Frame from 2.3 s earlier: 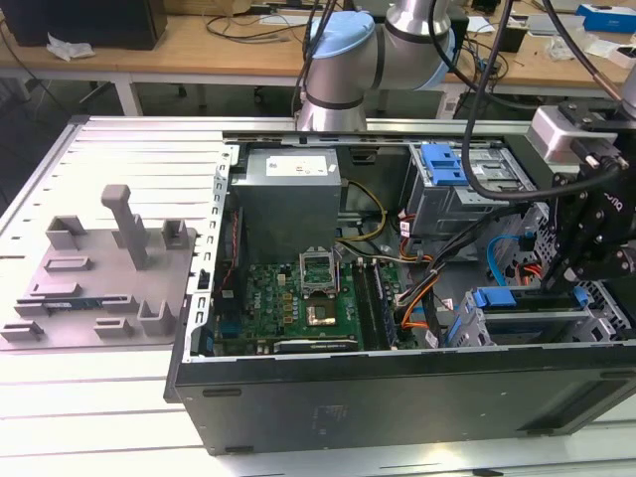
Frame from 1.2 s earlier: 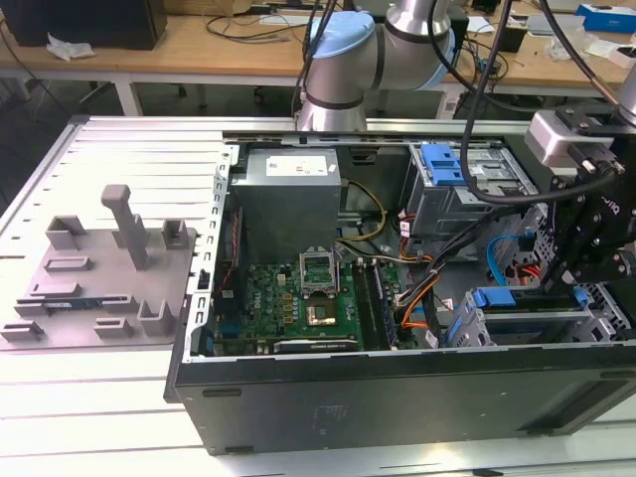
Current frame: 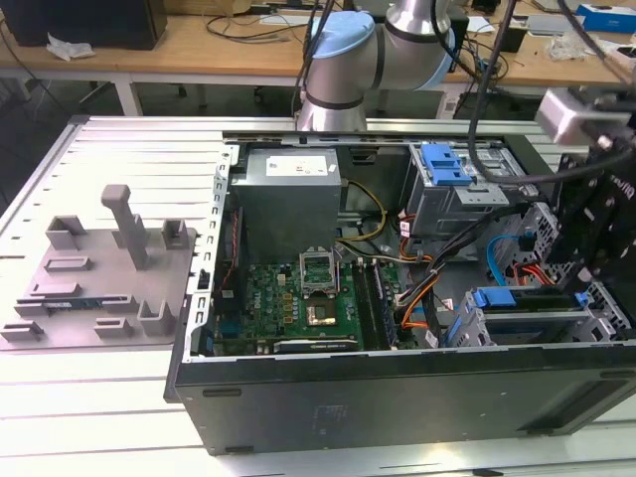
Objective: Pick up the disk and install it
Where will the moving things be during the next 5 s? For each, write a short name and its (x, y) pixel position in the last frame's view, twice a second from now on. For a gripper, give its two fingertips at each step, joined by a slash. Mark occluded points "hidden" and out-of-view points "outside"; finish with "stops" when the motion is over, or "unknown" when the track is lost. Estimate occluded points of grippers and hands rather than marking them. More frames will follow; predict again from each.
gripper: (559, 261)/(573, 284) (562, 255)/(579, 280) (562, 255)/(579, 280) (562, 255)/(579, 280) (562, 255)/(579, 280) (562, 254)/(579, 279) (556, 239)/(573, 262) (559, 230)/(577, 250) (554, 222)/(572, 241) (550, 222)/(570, 241) (536, 223)/(556, 241)

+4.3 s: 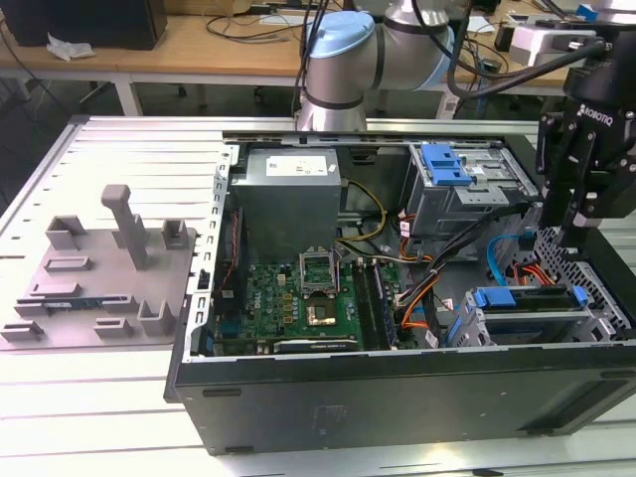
gripper: (552, 222)/(571, 240) (544, 223)/(564, 241) (533, 224)/(552, 242) (529, 226)/(547, 243) (527, 229)/(541, 242) (528, 231)/(539, 242) (531, 234)/(535, 239) stops

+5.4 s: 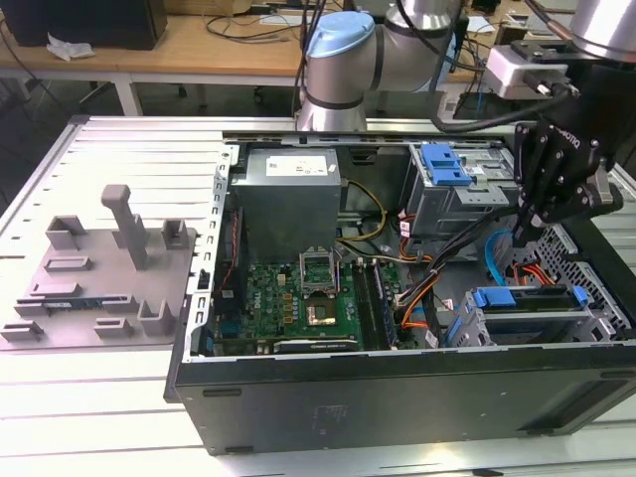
blue SATA data cable: (502, 251) (507, 253) (511, 258) (514, 263) stops
gripper: (526, 231)/(528, 235) (533, 233)/(536, 237) (542, 248)/(545, 253) (546, 260)/(549, 264) (546, 262)/(549, 267) (547, 265)/(550, 270) (547, 269)/(550, 274) stops

